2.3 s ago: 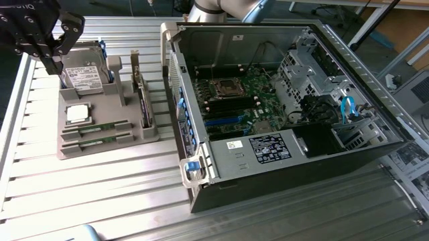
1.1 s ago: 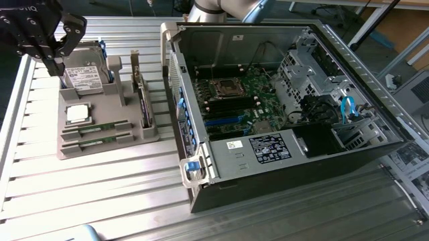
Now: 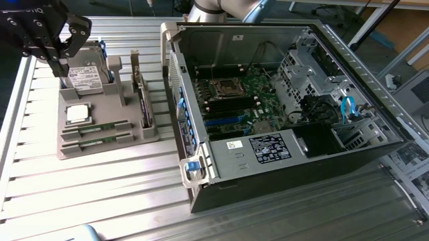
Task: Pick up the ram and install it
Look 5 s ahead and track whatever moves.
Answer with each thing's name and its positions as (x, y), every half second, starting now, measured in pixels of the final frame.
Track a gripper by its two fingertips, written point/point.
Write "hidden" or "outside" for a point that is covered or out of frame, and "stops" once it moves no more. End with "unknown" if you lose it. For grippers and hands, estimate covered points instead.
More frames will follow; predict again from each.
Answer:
black robot gripper: (59, 76)/(64, 76) (60, 77)/(66, 76) (61, 77)/(67, 77) (62, 79)/(68, 78) (63, 80)/(68, 79) (63, 81)/(69, 81) (64, 83)/(69, 82) (64, 83)/(69, 83) stops

